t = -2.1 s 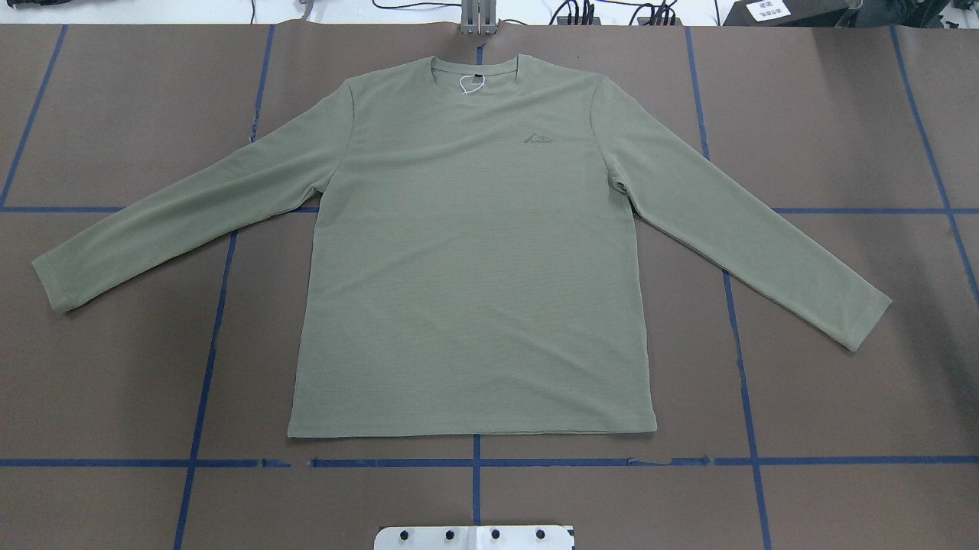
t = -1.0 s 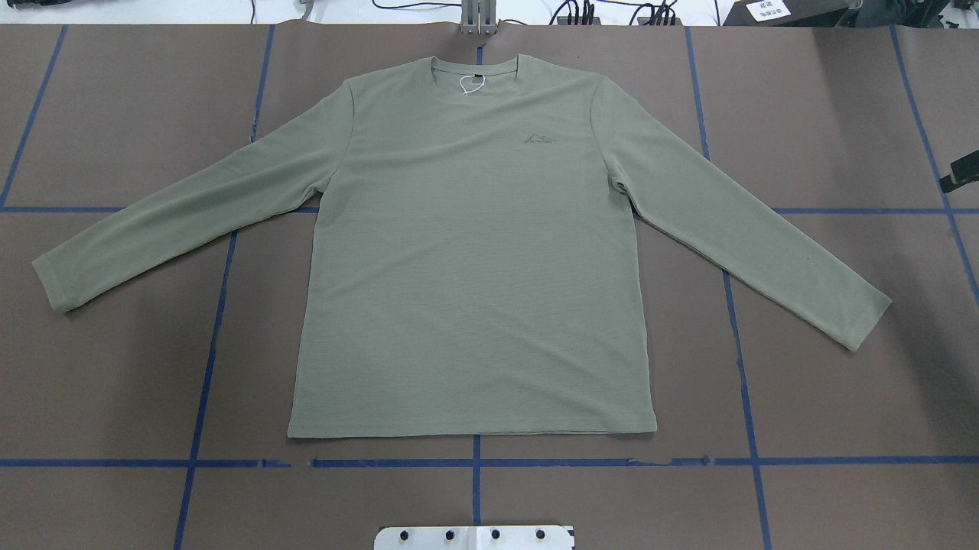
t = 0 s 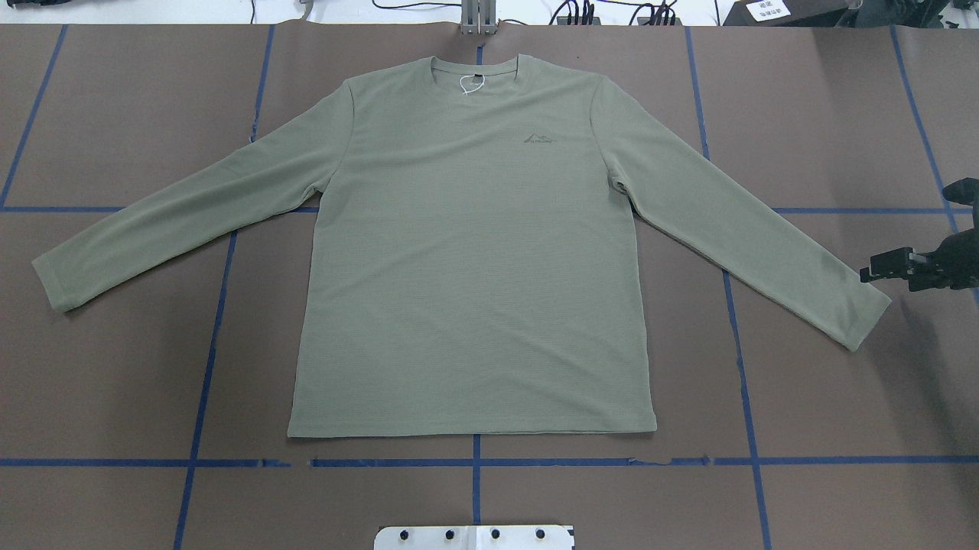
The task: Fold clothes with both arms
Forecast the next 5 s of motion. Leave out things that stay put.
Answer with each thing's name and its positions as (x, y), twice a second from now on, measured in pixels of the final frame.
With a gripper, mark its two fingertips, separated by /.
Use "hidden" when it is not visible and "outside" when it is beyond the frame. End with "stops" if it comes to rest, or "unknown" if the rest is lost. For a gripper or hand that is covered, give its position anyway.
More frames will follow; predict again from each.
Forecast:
green long-sleeved shirt: (471, 252) (471, 252) (471, 252) (471, 252) (471, 252) (468, 251) (457, 249) (447, 249) stops
robot's right gripper: (863, 277)/(910, 285) (863, 287)/(906, 295) (866, 294)/(898, 300) (870, 297)/(887, 300) (874, 297)/(875, 297) (824, 256)/(825, 257) (663, 165)/(664, 166) (487, 119)/(488, 120) (363, 119)/(365, 120) (328, 135)/(330, 136) (323, 146)/(325, 147)

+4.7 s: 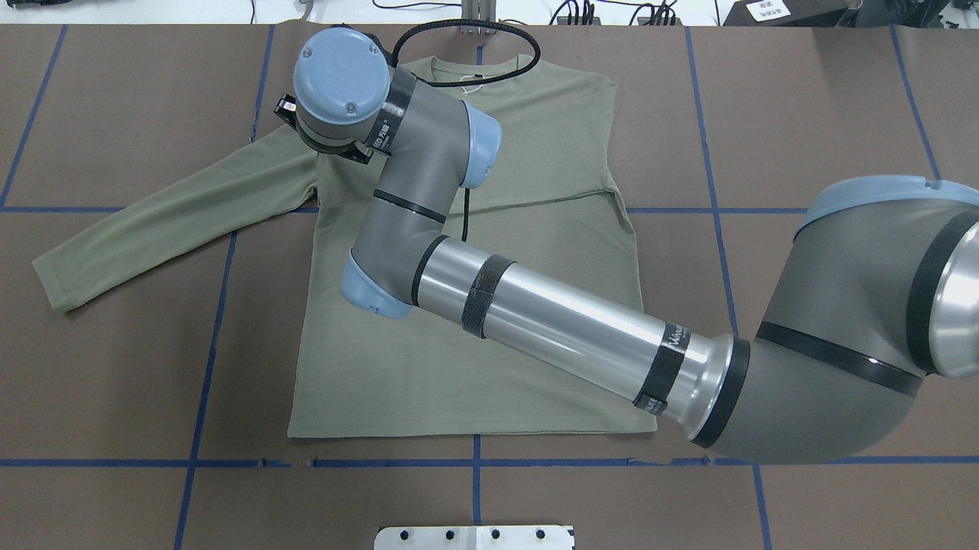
robot's left gripper: outside outside outside (1, 197)/(41, 204) (21, 242)/(63, 249) (14, 255)/(54, 263) (21, 258)/(59, 266) (29, 264)/(64, 272) (34, 269)/(64, 275) (56, 267)/(62, 269) (86, 239)/(87, 239)
robot's right gripper: (323, 142)/(325, 143) (313, 142)/(329, 151) (282, 121)/(337, 152) (376, 110)/(429, 145) (436, 108)/(485, 143) (522, 102)/(569, 139) (623, 115)/(670, 150) (638, 122)/(684, 156) (640, 123)/(686, 158) (641, 123)/(687, 158) (647, 126)/(694, 161)

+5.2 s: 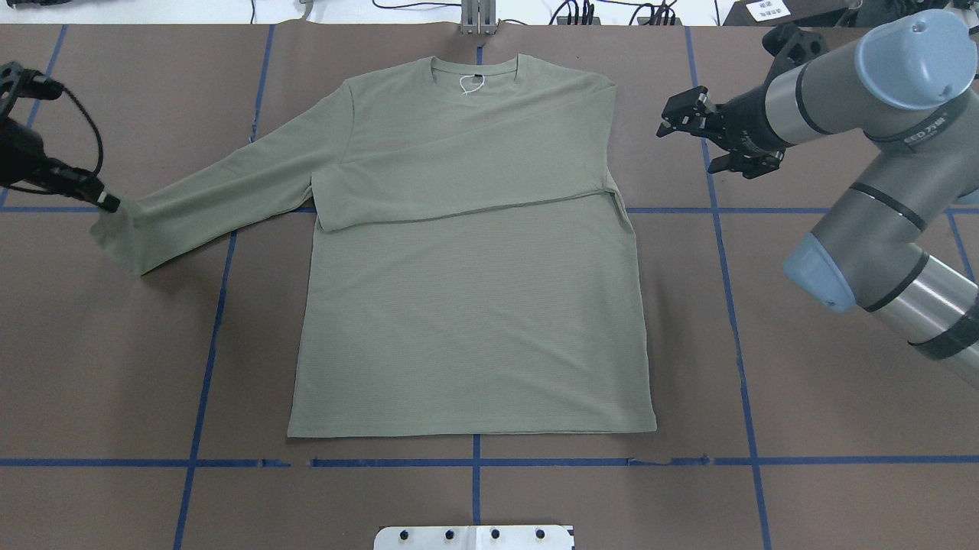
green long-sleeved shirt: (447, 251) (457, 251) (468, 252) stops
robot's left gripper: (118, 210)/(119, 210) (313, 179)/(315, 179) (488, 106)/(489, 105) (574, 163)/(575, 163) (587, 190)/(589, 190) (600, 179)/(610, 176) (592, 173)/(646, 154) (527, 174)/(578, 155) (424, 202)/(471, 187) (374, 222)/(423, 211) (372, 227)/(421, 215)
robot's right gripper: (663, 133)/(709, 166) (731, 153)/(781, 177) (775, 168)/(826, 188) (804, 174)/(853, 194) (811, 178)/(860, 198) (814, 180)/(863, 200) (805, 177)/(854, 199) (739, 209)/(784, 238) (658, 285)/(705, 317) (629, 381)/(672, 413) (637, 416)/(677, 448)

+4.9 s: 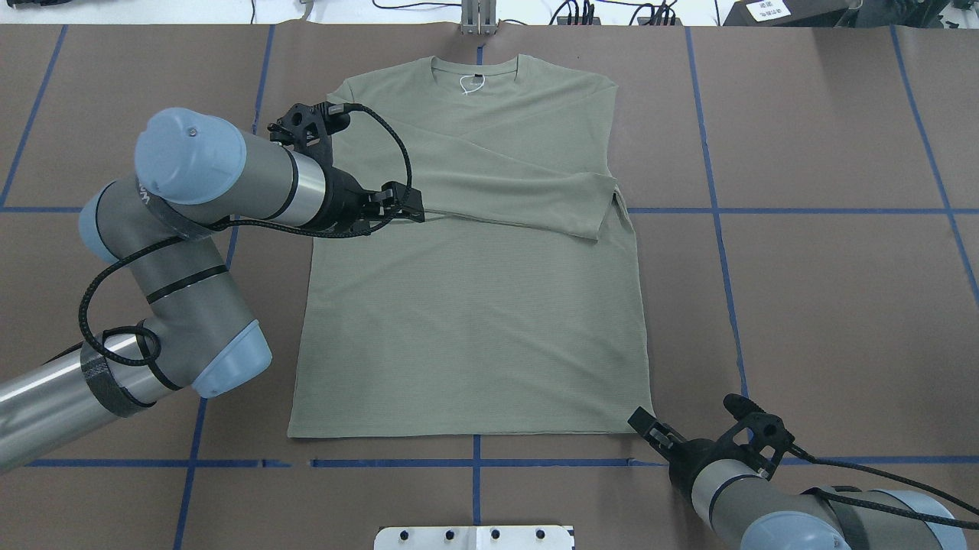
robot's left gripper: (372, 227)/(421, 215) (371, 228)/(421, 216) (373, 228)/(421, 217) (372, 227)/(421, 216) (372, 227)/(421, 216) (370, 227)/(418, 216) (333, 283)/(382, 266) (311, 368)/(362, 346) (277, 399)/(328, 378) (284, 422)/(331, 404) (290, 435)/(327, 422)
robot's right gripper: (638, 415)/(678, 447) (637, 418)/(672, 446) (638, 418)/(666, 442) (645, 417)/(656, 427) (645, 416)/(656, 425) (649, 420)/(650, 421) stops

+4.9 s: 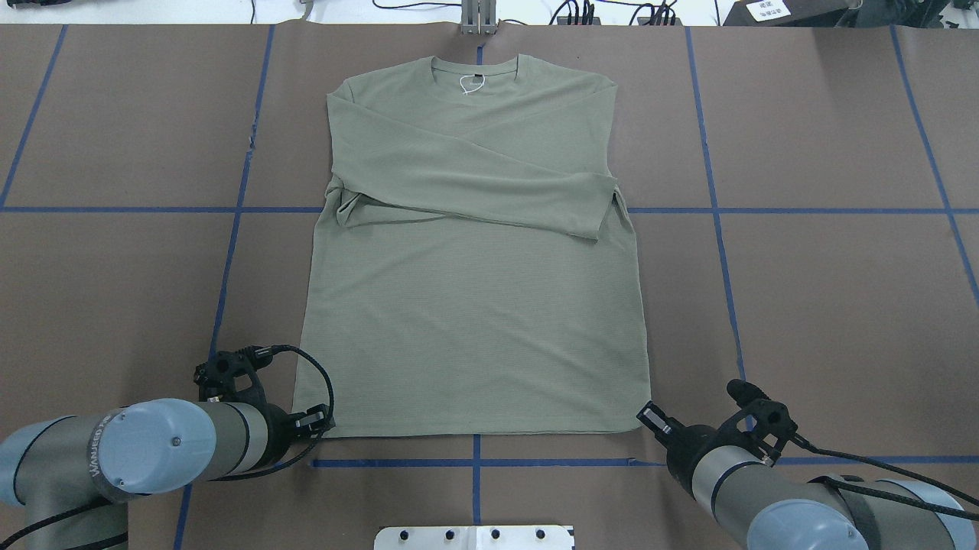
green long-sleeved shirt: (474, 254) (474, 254) (474, 254) (474, 254) (475, 273) (477, 295) (477, 274) (474, 232) (472, 212) (471, 203) (470, 197)
robot's left gripper: (290, 435)/(328, 421) (288, 435)/(320, 423) (285, 434)/(308, 425) (297, 430)/(299, 429) (303, 458)/(305, 457) (309, 508)/(311, 507) (305, 432)/(307, 432) (306, 290)/(308, 289) (289, 199)/(291, 199) (299, 151)/(301, 151) (305, 133)/(307, 132)
robot's right gripper: (649, 414)/(650, 415) (648, 414)/(649, 416) (648, 415)/(649, 416) (647, 414)/(649, 415) (649, 432)/(650, 433) (673, 464)/(675, 466) (693, 385)/(694, 387) (663, 253)/(665, 254) (646, 158)/(647, 159) (623, 124)/(624, 125) (612, 114)/(614, 115)

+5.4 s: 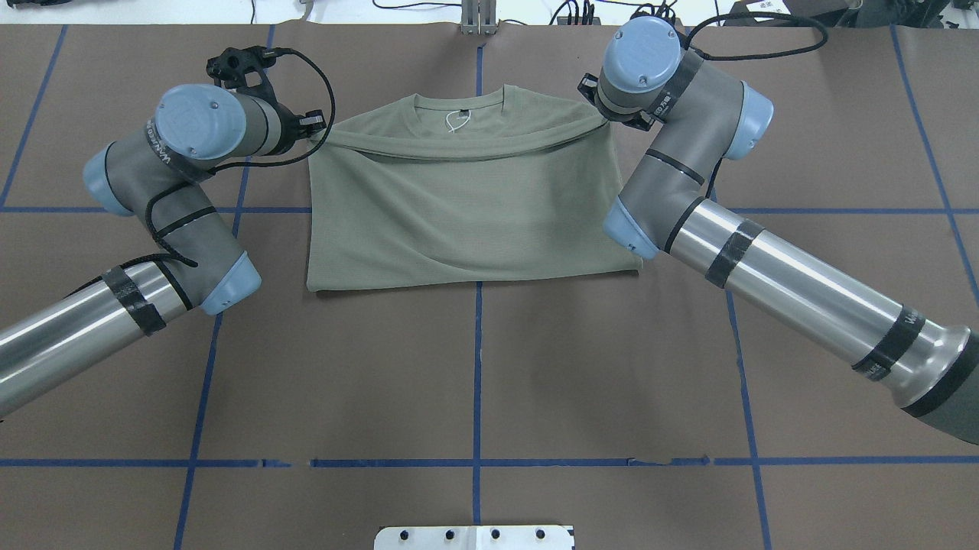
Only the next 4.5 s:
robot's left gripper: (305, 132)/(307, 132) (303, 133)/(305, 133) (301, 135)/(303, 134) (296, 134)/(312, 130) (303, 130)/(328, 124) (313, 133)/(334, 127) stops
robot's right gripper: (611, 115)/(612, 115) (609, 113)/(610, 113) (611, 114)/(612, 115) (599, 105)/(614, 114) (590, 98)/(616, 115) (614, 175)/(644, 198) (614, 217)/(650, 246) (615, 233)/(650, 260) (619, 244)/(648, 266) (629, 253)/(641, 262)

